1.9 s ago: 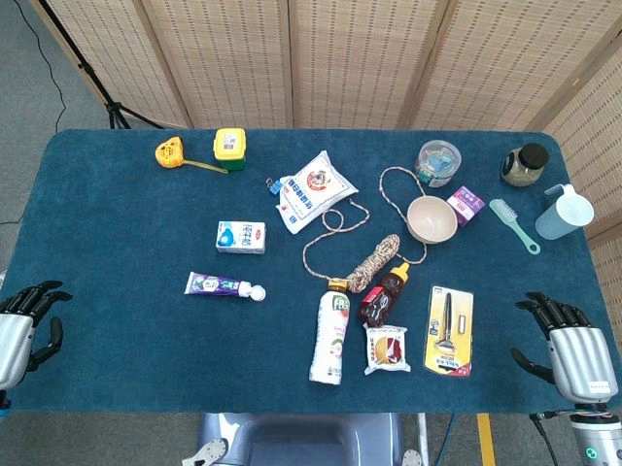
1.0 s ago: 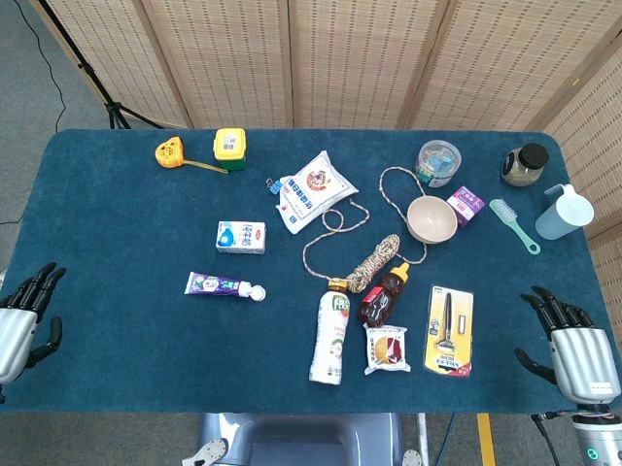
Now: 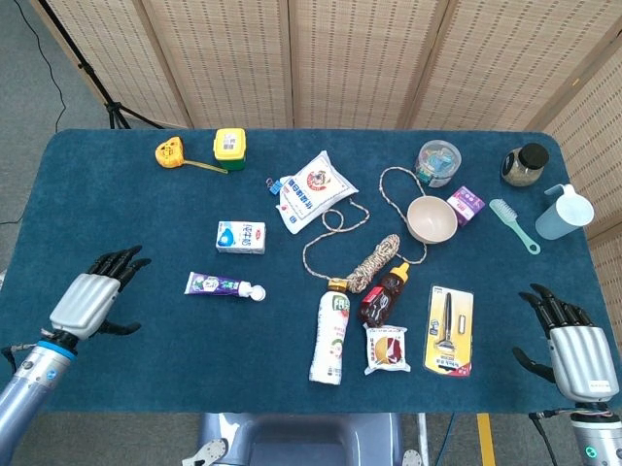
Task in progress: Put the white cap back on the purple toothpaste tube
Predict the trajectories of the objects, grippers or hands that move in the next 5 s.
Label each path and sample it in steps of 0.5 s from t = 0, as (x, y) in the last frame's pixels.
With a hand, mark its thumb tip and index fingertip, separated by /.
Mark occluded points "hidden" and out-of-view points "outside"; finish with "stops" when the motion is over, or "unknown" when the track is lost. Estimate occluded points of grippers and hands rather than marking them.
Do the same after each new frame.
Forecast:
purple toothpaste tube with white cap: (224, 286) (224, 286) (224, 286) (224, 286) (224, 286) (224, 286) (226, 286) (229, 283) (237, 278) (256, 280) (266, 272)
left robot hand: (140, 325)/(150, 260) (168, 314)/(181, 260) (196, 306)/(211, 262) (224, 300)/(237, 268) (228, 297)/(239, 271) (227, 299)/(236, 279) (230, 296)/(238, 278) (234, 292)/(241, 276) (240, 283)/(251, 271) (256, 287)/(269, 275) (267, 279)/(281, 266)
right robot hand: (514, 348)/(519, 293) (517, 349)/(523, 294) (520, 351)/(528, 296) (527, 352)/(537, 298) (535, 356)/(549, 302) (543, 361)/(562, 307) (550, 363)/(570, 309) (542, 359)/(560, 305) (501, 346)/(508, 288) (443, 334)/(440, 275) (393, 327)/(388, 263)

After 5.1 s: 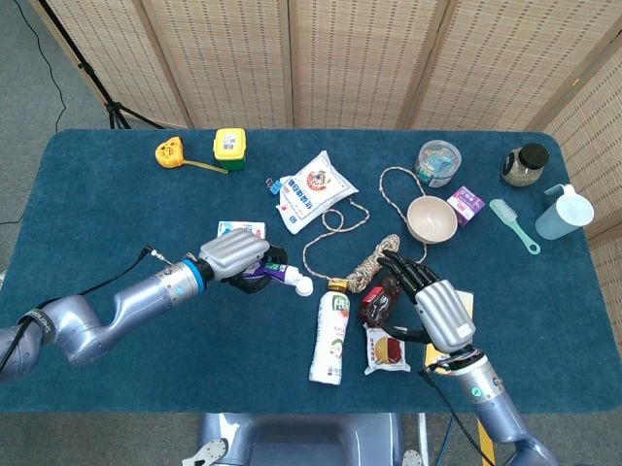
purple toothpaste tube with white cap: (268, 270) (277, 271) (291, 272) (304, 272) (306, 271) (308, 269) (308, 280) (302, 284) stops
left robot hand: (269, 278)/(283, 264) (279, 278)/(292, 264) (299, 277)/(311, 262) (313, 277)/(324, 261) (315, 276)/(326, 260) (317, 275)/(328, 259) (317, 284)/(327, 269) (309, 289)/(321, 273) (306, 291)/(317, 276) (306, 293)/(317, 277) (304, 288)/(316, 274)
right robot hand: (383, 325)/(378, 260) (363, 311)/(366, 246) (350, 302)/(353, 236) (342, 296)/(348, 229) (340, 294)/(348, 228) (338, 295)/(345, 229) (339, 293)/(346, 227) (342, 294)/(347, 226) (342, 292)/(348, 226) (341, 290)/(344, 225) (345, 287)/(349, 220)

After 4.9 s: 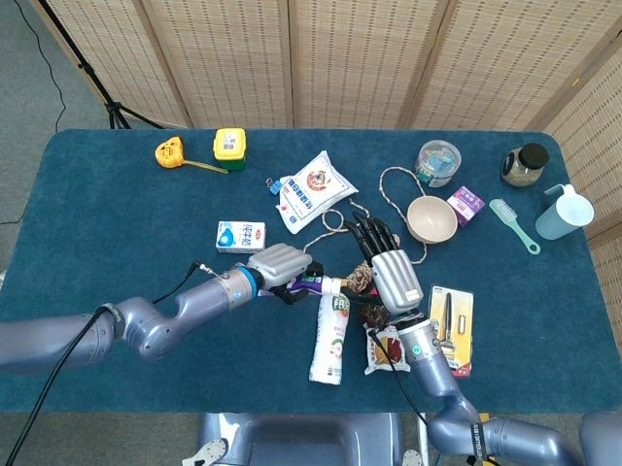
purple toothpaste tube with white cap: (299, 285) (288, 273) (289, 268) (295, 269) (307, 271) (320, 270) (329, 268) (338, 269) (347, 270) (351, 271) (354, 271)
left robot hand: (307, 290)/(319, 276) (293, 279)/(304, 265) (293, 276)/(305, 262) (298, 277)/(311, 264) (311, 279)/(323, 265) (322, 277)/(334, 263) (331, 276)/(343, 261) (339, 276)/(352, 261) (347, 277)/(359, 262) (351, 277)/(363, 263) (354, 278)/(365, 264)
right robot hand: (341, 288)/(344, 222) (360, 280)/(370, 212) (370, 281)/(392, 208) (402, 252)/(399, 218) (419, 249)/(405, 217) (412, 248)/(400, 216) (407, 247)/(397, 216) (402, 243)/(391, 216) (393, 239)/(386, 215) (388, 241)/(382, 215) (383, 242)/(378, 216)

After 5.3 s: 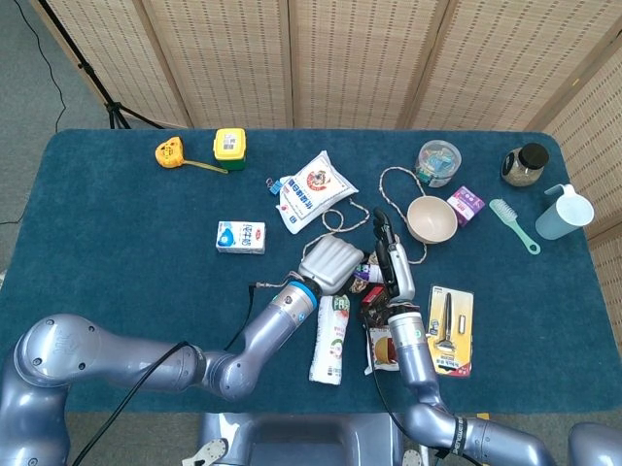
purple toothpaste tube with white cap: (354, 272) (353, 273) (350, 274) (348, 275) (346, 274) (345, 273) (343, 271) (340, 271) (335, 270) (321, 269) (299, 270)
left robot hand: (354, 279)/(365, 265) (353, 280)/(364, 266) (350, 281)/(363, 268) (348, 282)/(361, 269) (346, 282)/(360, 269) (347, 282)/(361, 268) (346, 281)/(360, 267) (344, 281)/(357, 266) (340, 280)/(353, 265) (328, 280)/(342, 263) (308, 280)/(323, 262)
right robot hand: (379, 243)/(376, 216) (372, 247)/(370, 217) (369, 248)/(367, 217) (366, 250)/(366, 217) (364, 250)/(365, 217) (366, 249)/(366, 215) (366, 250)/(365, 214) (362, 252)/(361, 214) (362, 252)/(360, 213) (369, 247)/(368, 210) (382, 240)/(383, 202)

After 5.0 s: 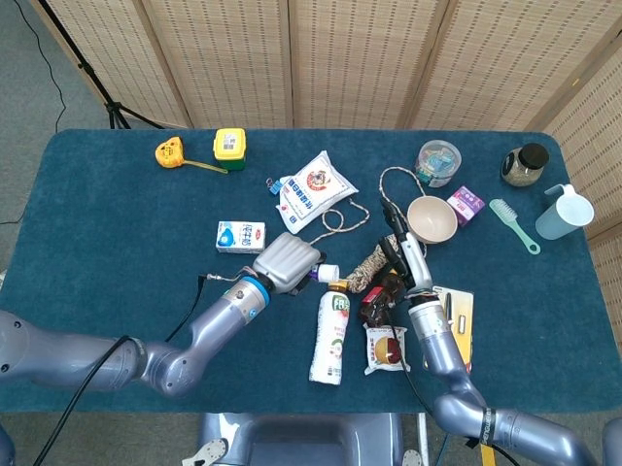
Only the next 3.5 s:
purple toothpaste tube with white cap: (299, 270) (283, 284) (298, 293) stops
left robot hand: (308, 280)/(323, 262) (286, 294)/(302, 271) (273, 293)/(297, 257) (234, 271)/(254, 231) (150, 261)/(162, 224) (66, 277)/(74, 266) (50, 307)/(57, 279) (52, 314)/(59, 282)
right robot hand: (382, 240)/(383, 202) (397, 236)/(399, 199) (414, 233)/(419, 196) (425, 234)/(439, 193) (442, 249)/(469, 194) (477, 278)/(499, 216) (512, 313)/(524, 252) (531, 330)/(544, 269)

